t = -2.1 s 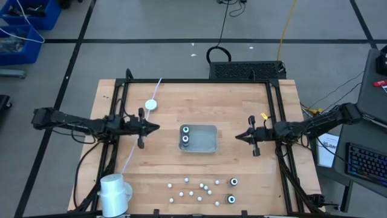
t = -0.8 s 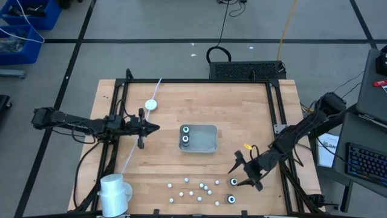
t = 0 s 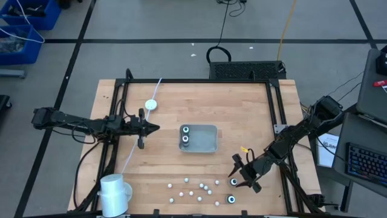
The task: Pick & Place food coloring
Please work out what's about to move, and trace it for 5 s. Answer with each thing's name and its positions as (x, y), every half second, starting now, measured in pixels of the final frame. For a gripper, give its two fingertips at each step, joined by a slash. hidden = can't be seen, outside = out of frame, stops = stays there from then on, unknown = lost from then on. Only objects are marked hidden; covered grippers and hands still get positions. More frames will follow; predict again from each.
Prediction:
dark food coloring bottle: (233, 182) (233, 181) (229, 170) (216, 151) (205, 140) (200, 136) (195, 132) stops
robot's right gripper: (234, 187)/(228, 178) (232, 185)/(230, 180) (230, 175)/(228, 170) (214, 151)/(213, 146) (197, 136)/(198, 131) (193, 132)/(194, 128) (192, 133)/(193, 128) (191, 132)/(192, 128) (190, 132)/(191, 126) (195, 135)/(195, 126) (227, 147)/(226, 143)

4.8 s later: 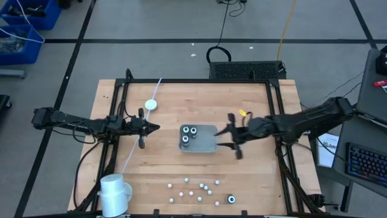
robot's right gripper: (217, 143)/(215, 135) (232, 136)/(232, 136) (238, 138)/(238, 138) (241, 137)/(241, 137) (242, 141)/(242, 140) (239, 161)/(237, 158) (239, 195)/(231, 184) (234, 203)/(226, 191) (232, 209)/(224, 199) (232, 208)/(225, 199) (230, 205)/(226, 201)

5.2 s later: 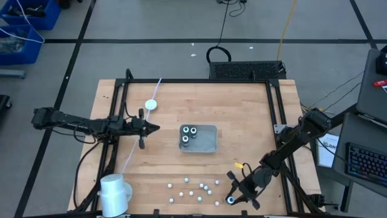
blue food coloring bottle: (230, 200) (223, 170) (224, 153) (226, 145) (223, 151) (212, 147) (202, 143) (193, 140) stops
robot's right gripper: (229, 205)/(225, 200) (221, 173)/(220, 168) (222, 155)/(221, 150) (224, 147)/(224, 142) (222, 153)/(221, 148) (197, 145)/(198, 140) (191, 141)/(191, 137) stops

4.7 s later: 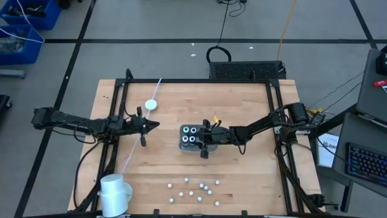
robot's left gripper: (160, 123)/(161, 124) (160, 123)/(161, 124) (161, 124)/(161, 125) (161, 124)/(161, 125) (160, 122)/(160, 123) (170, 129)/(170, 129) (190, 163)/(190, 164) (196, 174)/(195, 182) (187, 175)/(186, 185) stops
robot's right gripper: (188, 141)/(189, 135) (188, 141)/(189, 134) (205, 137)/(205, 130) (232, 139)/(232, 139) (238, 130)/(238, 130) stops

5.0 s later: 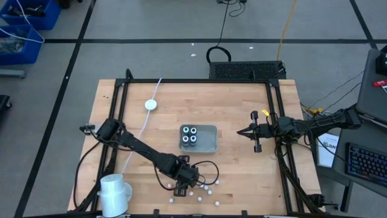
robot's left gripper: (189, 175)/(188, 185) (189, 177)/(188, 184) (186, 179)/(186, 181) (182, 153)/(181, 157) (173, 139)/(173, 142) (191, 136)/(192, 139) (210, 134)/(210, 137) (207, 135)/(208, 138) (208, 137)/(209, 139) (208, 137)/(208, 140) (209, 130)/(209, 139)

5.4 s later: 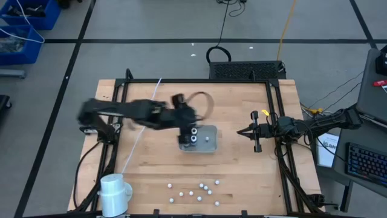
small white cap: (217, 182) (217, 182) (217, 182) (217, 182) (217, 182) hidden (217, 182) (217, 182) (217, 182) (218, 180) (224, 166)
robot's left gripper: (193, 110)/(195, 123) (166, 124)/(166, 125) (158, 126)/(158, 127) stops
robot's right gripper: (238, 131)/(238, 131) (237, 131)/(237, 131) (237, 132)/(237, 132) (229, 139)/(229, 139) (218, 175)/(218, 175) (216, 189)/(213, 182) (217, 188)/(214, 181) (216, 186)/(214, 179) (216, 186)/(213, 180) (214, 184)/(214, 183) (225, 165)/(224, 163)

